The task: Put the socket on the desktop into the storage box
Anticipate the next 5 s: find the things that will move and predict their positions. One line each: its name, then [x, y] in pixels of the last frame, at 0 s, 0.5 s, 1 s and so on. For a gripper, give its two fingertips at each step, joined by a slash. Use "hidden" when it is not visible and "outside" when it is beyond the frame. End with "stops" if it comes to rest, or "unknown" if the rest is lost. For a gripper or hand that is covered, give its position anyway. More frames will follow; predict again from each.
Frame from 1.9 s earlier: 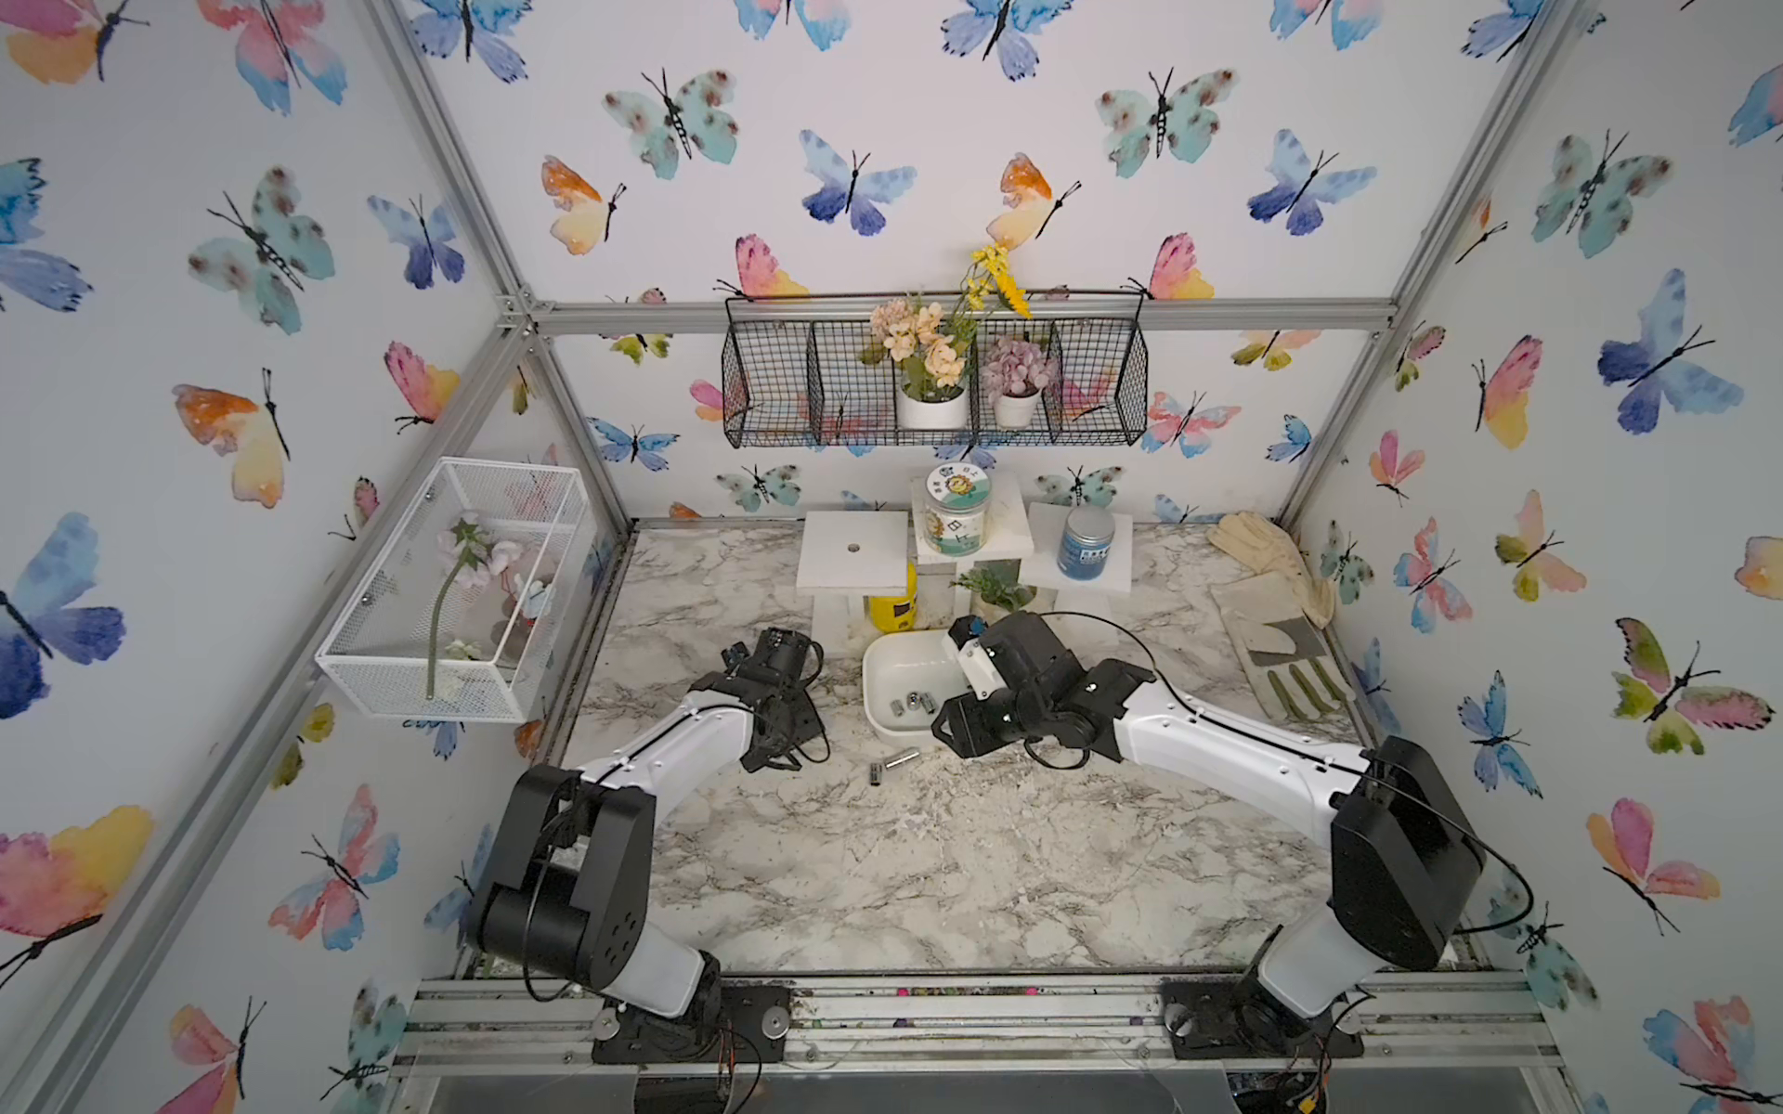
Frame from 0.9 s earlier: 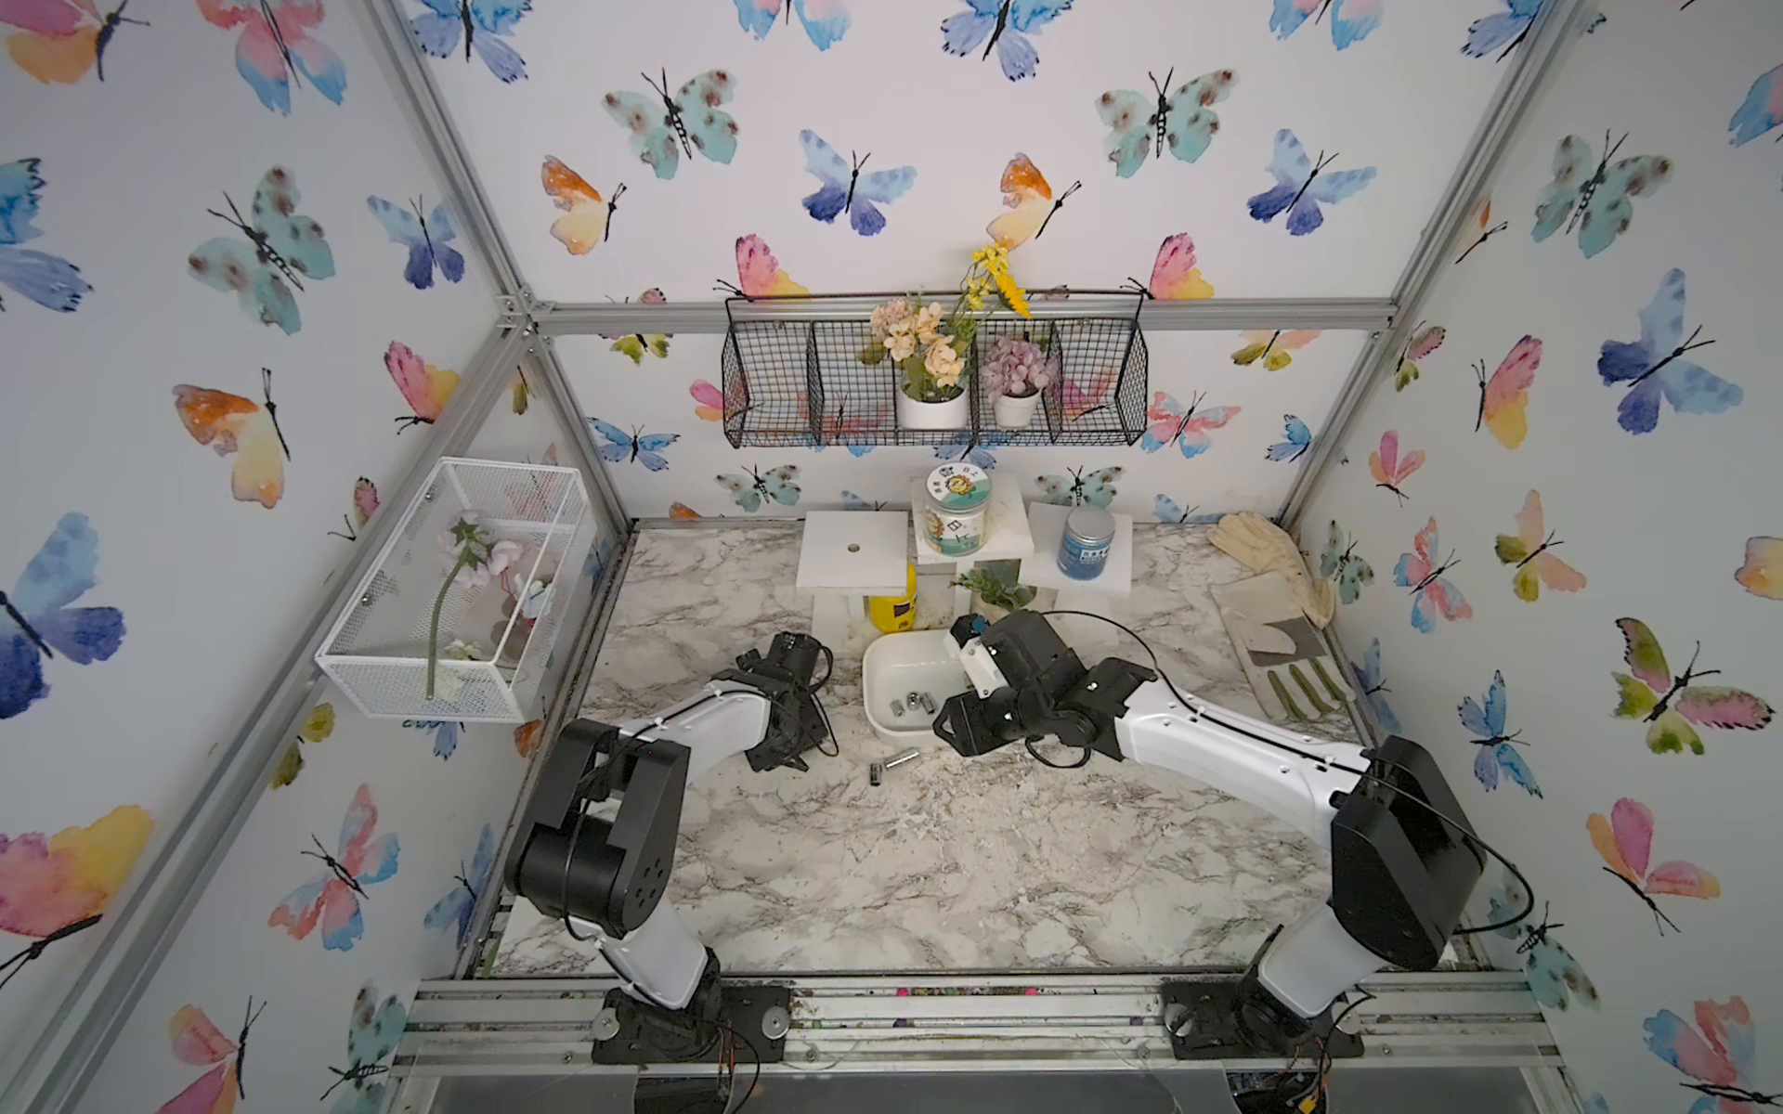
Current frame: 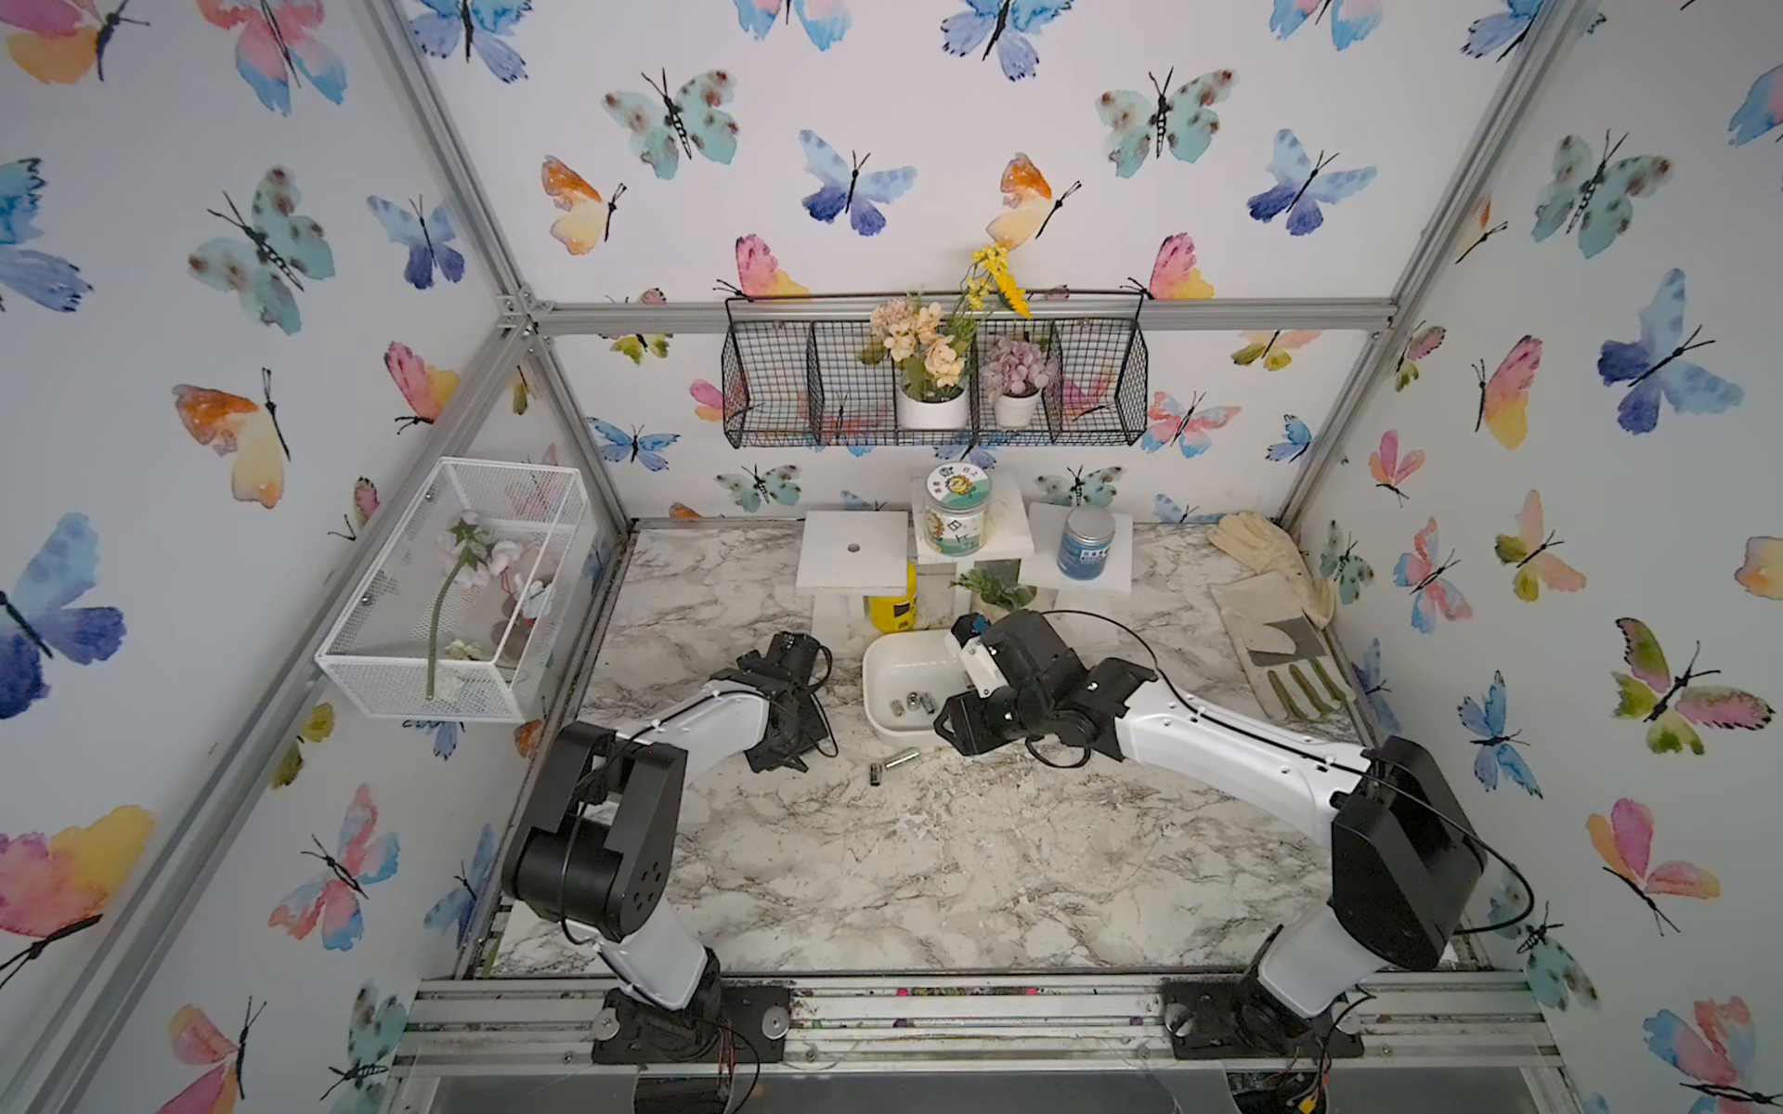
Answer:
left gripper: [777, 746]/[791, 755] [813, 716]/[827, 724] [864, 699]/[878, 705] [899, 693]/[913, 699] [922, 699]/[936, 705] [933, 705]/[947, 710] [939, 707]/[953, 713] [933, 710]/[958, 716] [905, 716]/[933, 721] [876, 747]/[905, 752] [853, 771]/[883, 777]
right gripper: [933, 727]/[953, 749] [947, 721]/[967, 749] [972, 721]/[992, 751] [986, 721]/[1006, 752] [992, 719]/[1011, 752] [995, 719]/[1014, 749] [995, 719]/[1014, 749] [1000, 719]/[1017, 749] [984, 719]/[1003, 746] [951, 731]/[970, 757] [922, 741]/[942, 767]

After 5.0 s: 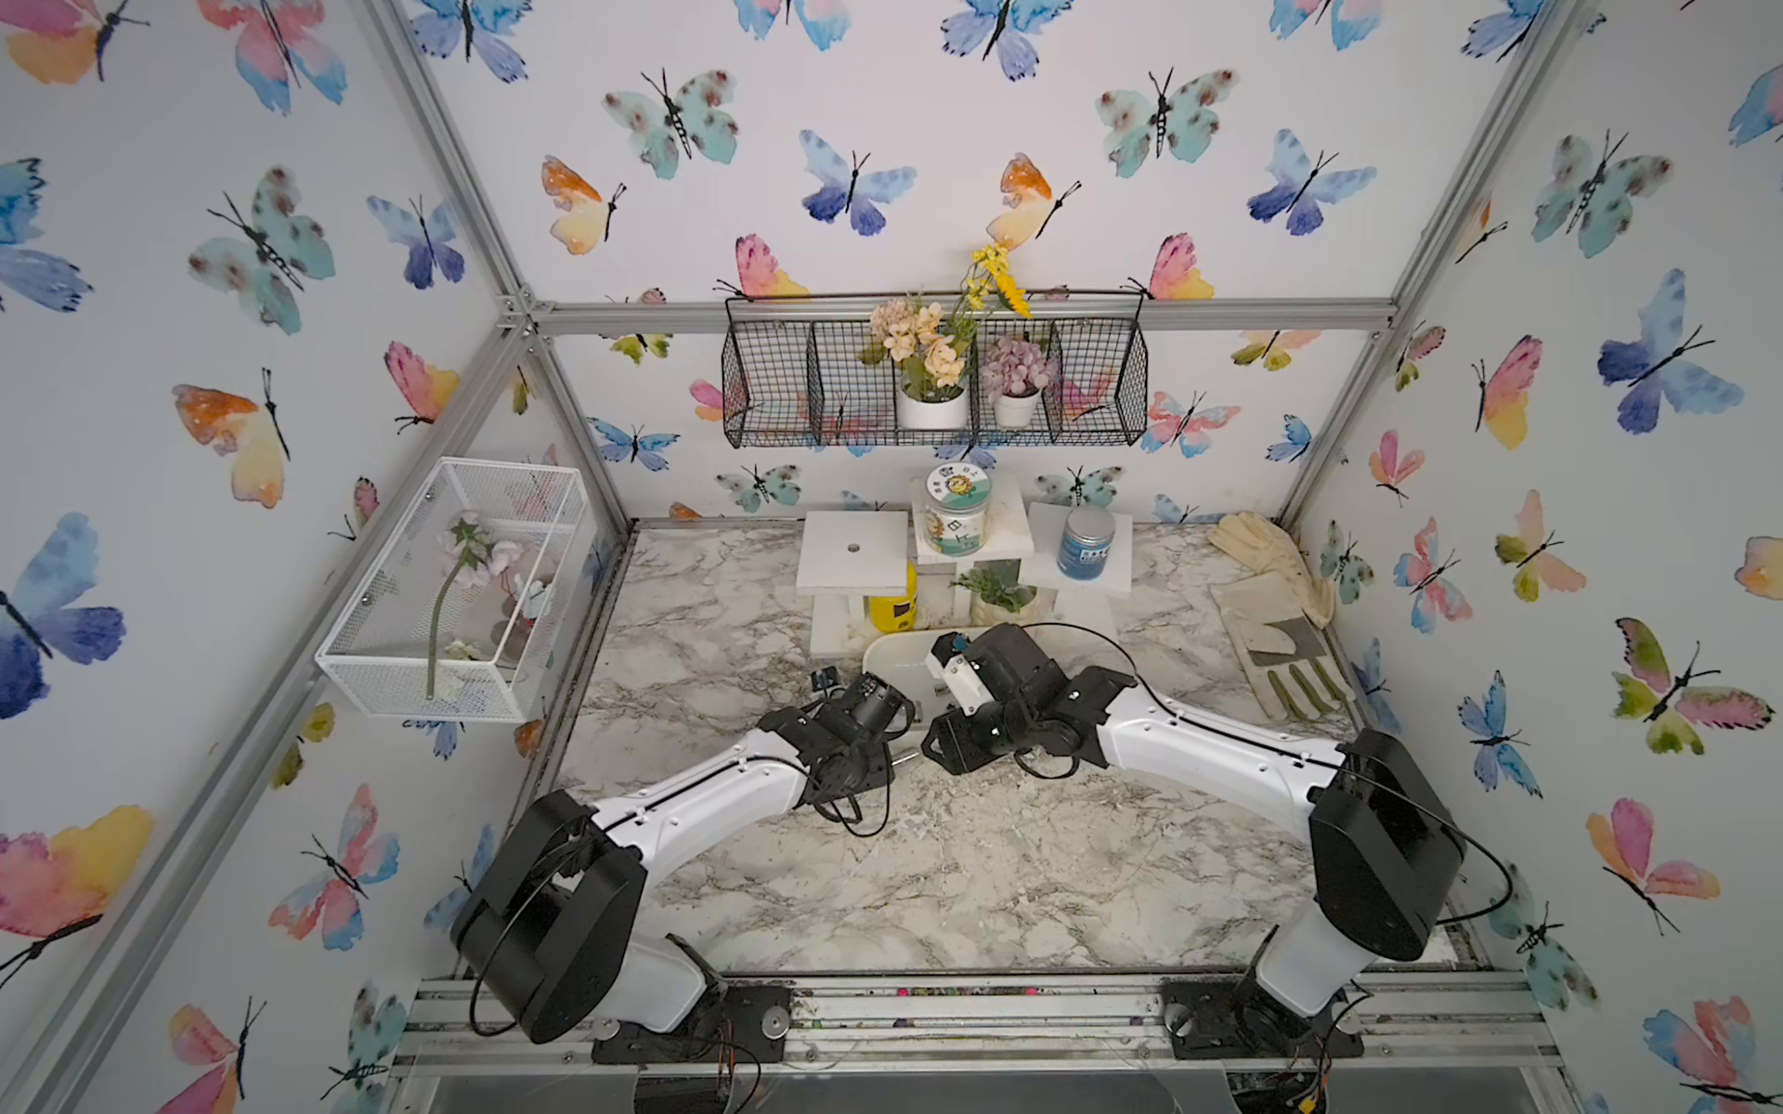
left gripper: [852, 771]/[883, 777] [856, 771]/[886, 777] [861, 771]/[888, 779] [866, 771]/[883, 777] [865, 765]/[881, 771] [872, 740]/[888, 745] [893, 709]/[909, 715] [900, 703]/[917, 709] stops
right gripper: [922, 741]/[942, 766] [920, 749]/[942, 774] [922, 749]/[942, 775] [925, 752]/[947, 777] [928, 751]/[948, 776] [930, 741]/[953, 769] [949, 735]/[972, 766] [965, 735]/[988, 768] stops

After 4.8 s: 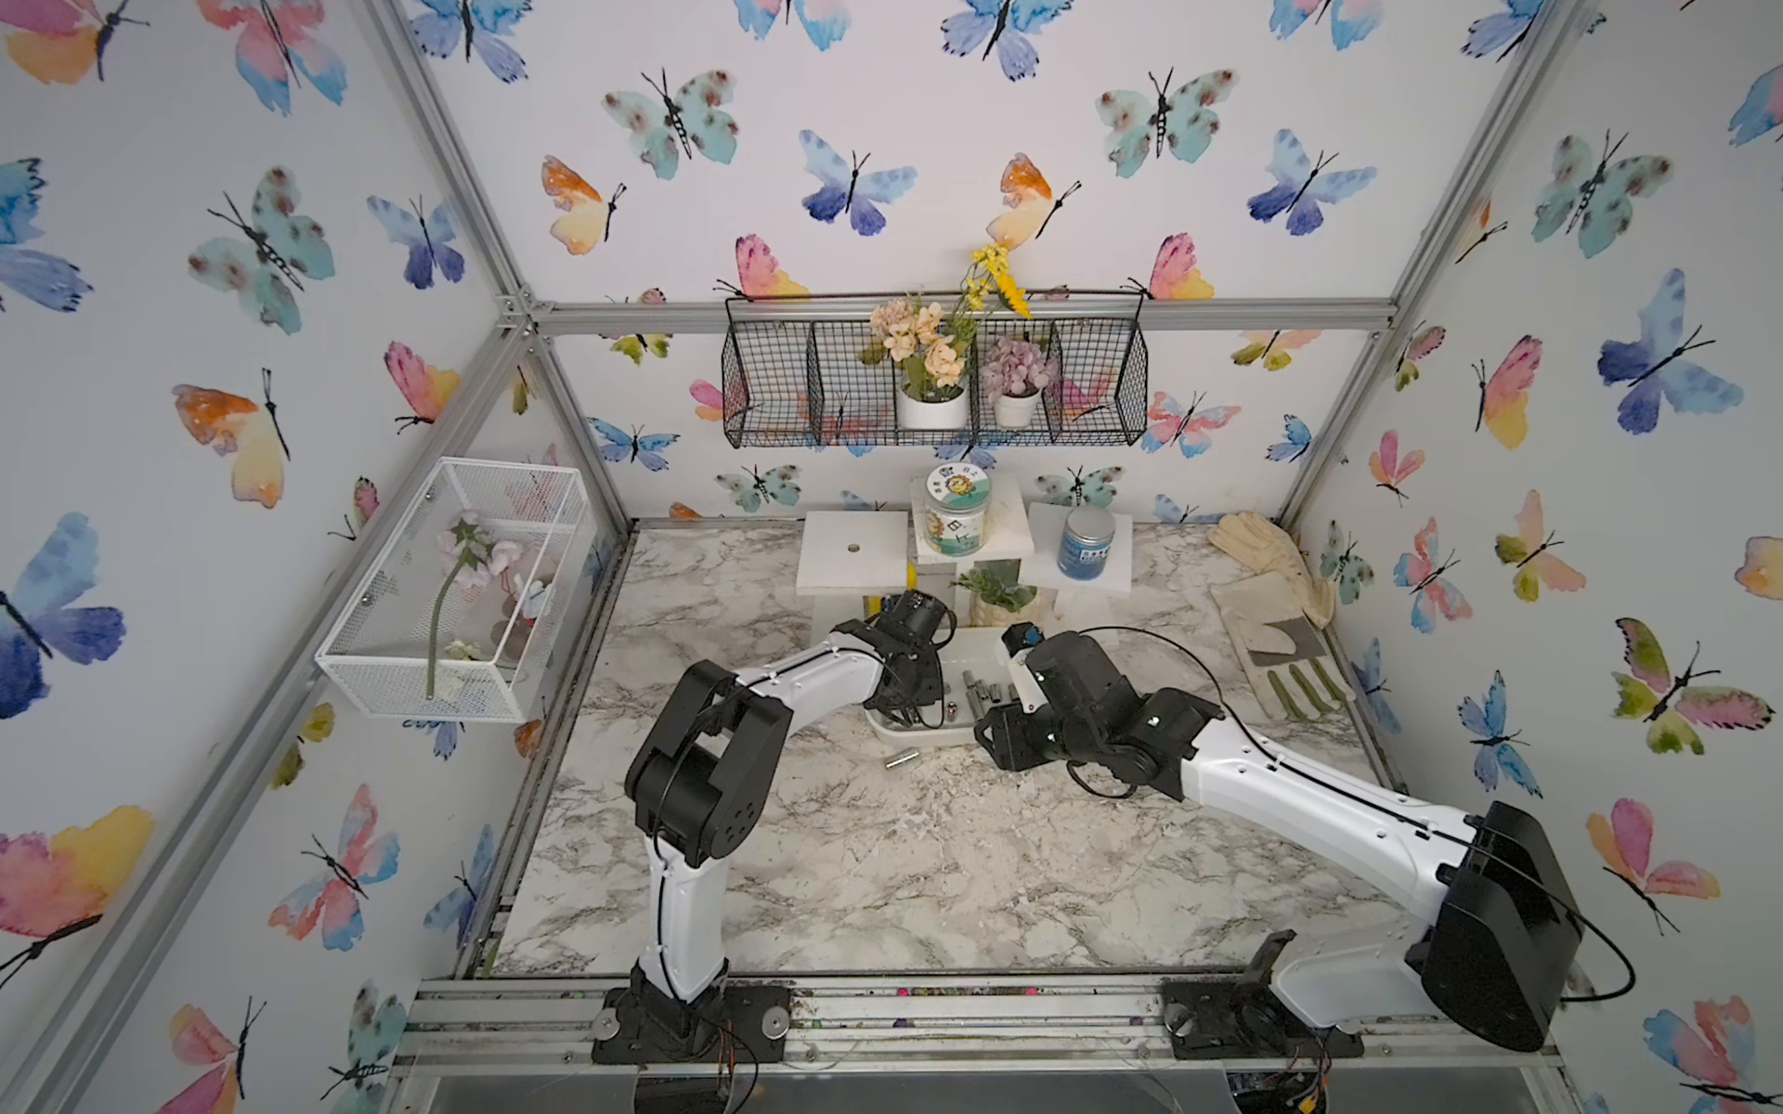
left gripper: [900, 710]/[928, 713] [888, 710]/[915, 715] [879, 719]/[907, 725] [885, 758]/[913, 764] [894, 770]/[924, 776] [903, 765]/[930, 771] [903, 760]/[927, 769] [903, 758]/[921, 769] [904, 761]/[919, 770] stops

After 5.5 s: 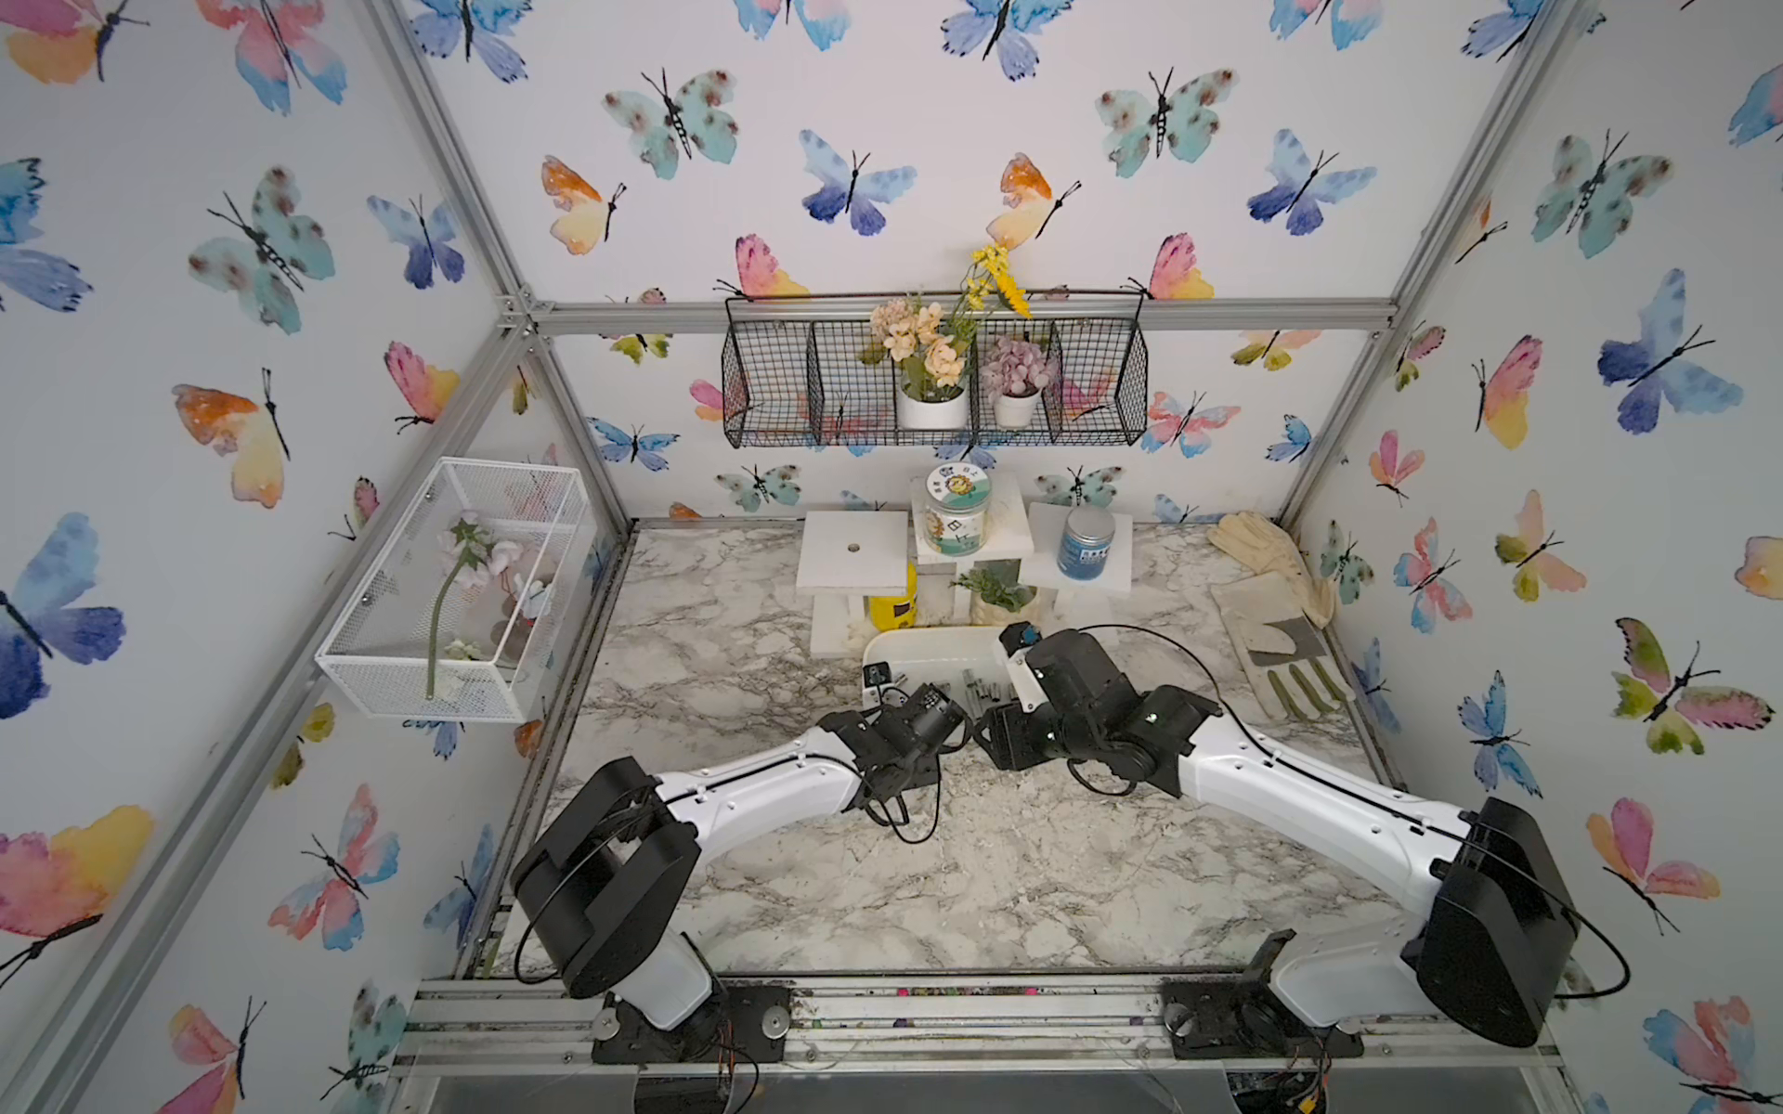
left gripper: [908, 763]/[922, 771] [922, 745]/[936, 754] [940, 727]/[954, 734] [960, 708]/[974, 714] [969, 699]/[984, 705] [972, 705]/[986, 710] [967, 705]/[992, 710] [958, 710]/[986, 716] [946, 714]/[974, 720] [920, 714]/[951, 720] [832, 691]/[872, 698]
right gripper: [975, 732]/[997, 766] [981, 721]/[1003, 754] [993, 708]/[1014, 742] [1008, 696]/[1028, 729] [1022, 691]/[1042, 724] [1025, 696]/[1048, 727] [1025, 696]/[1048, 727] [1028, 696]/[1048, 727] [1022, 690]/[1042, 721] [1013, 678]/[1031, 709] [1075, 631]/[1082, 665]

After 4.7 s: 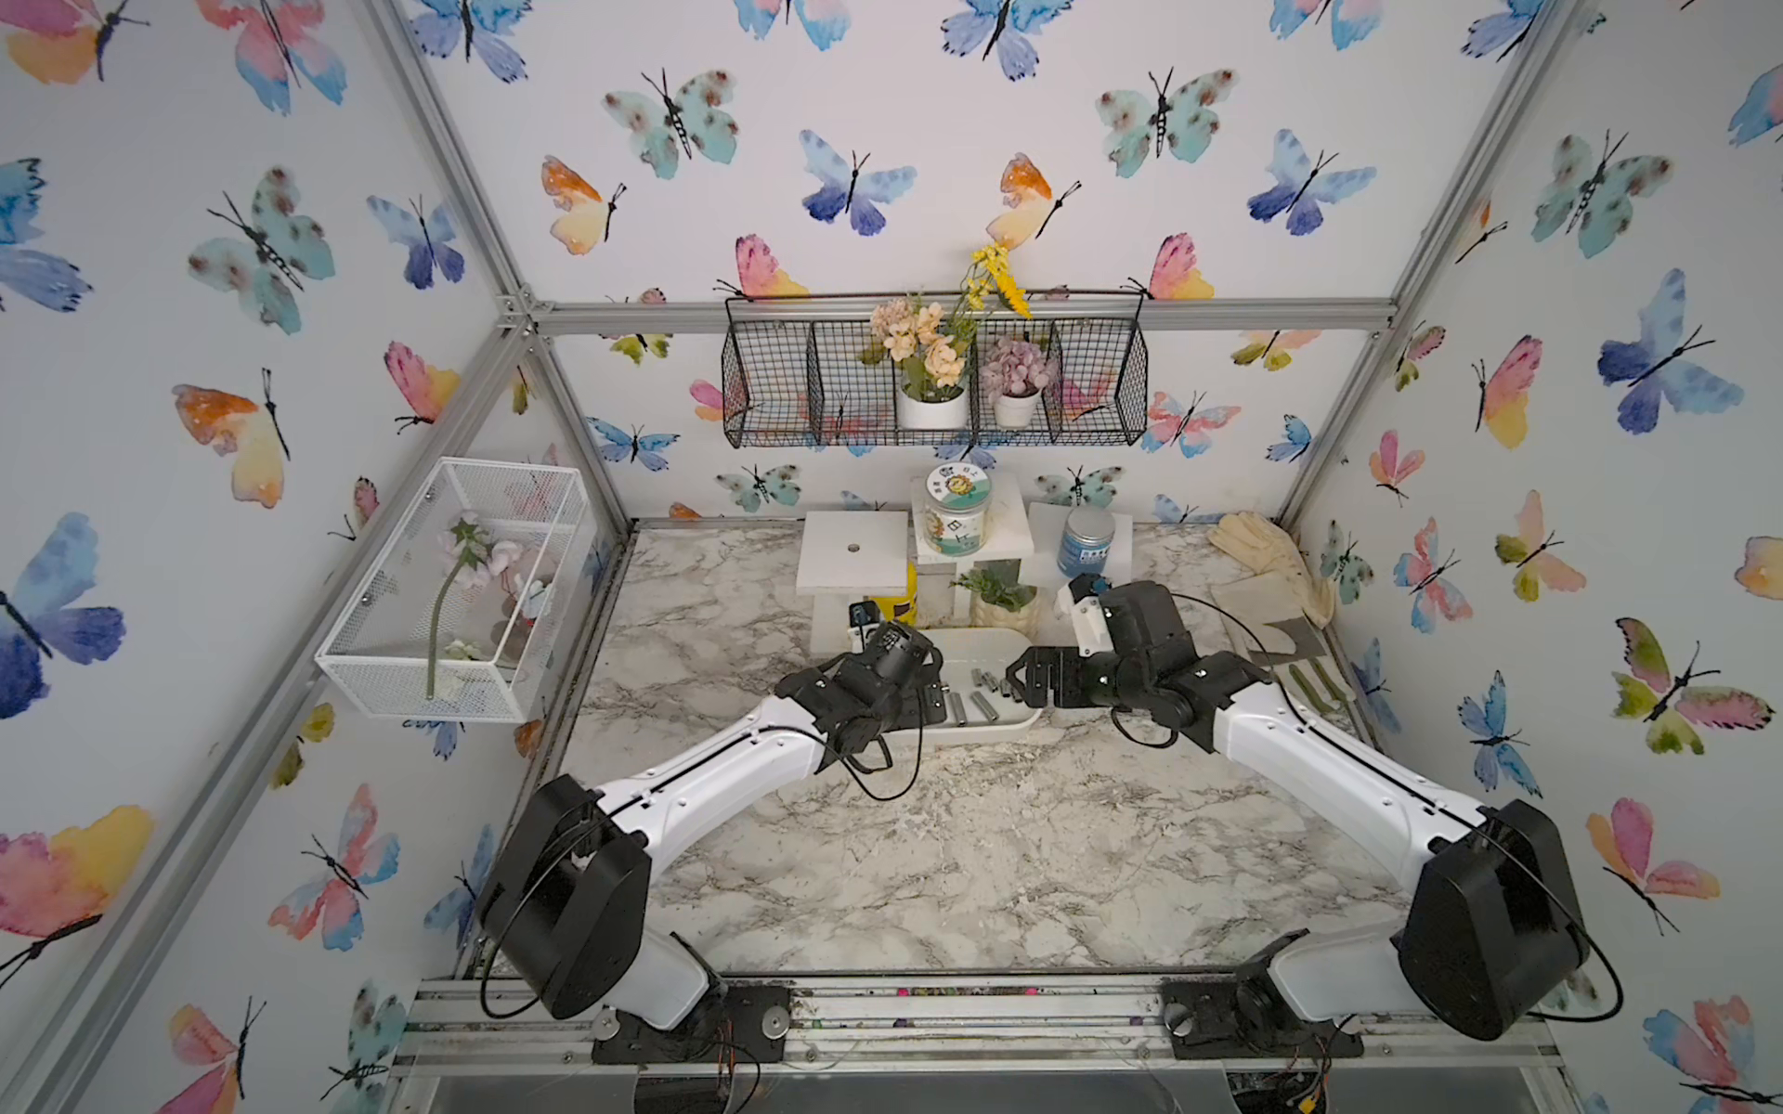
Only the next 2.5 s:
left gripper: [905, 713]/[939, 719] [783, 677]/[827, 685] [726, 681]/[779, 685] [677, 712]/[746, 709] [666, 709]/[744, 691] [666, 702]/[744, 682]
right gripper: [1008, 671]/[1025, 702] [1120, 604]/[1120, 641] [1159, 635]/[1157, 671] [1172, 679]/[1239, 685] [1171, 676]/[1249, 681] [1173, 671]/[1254, 677]

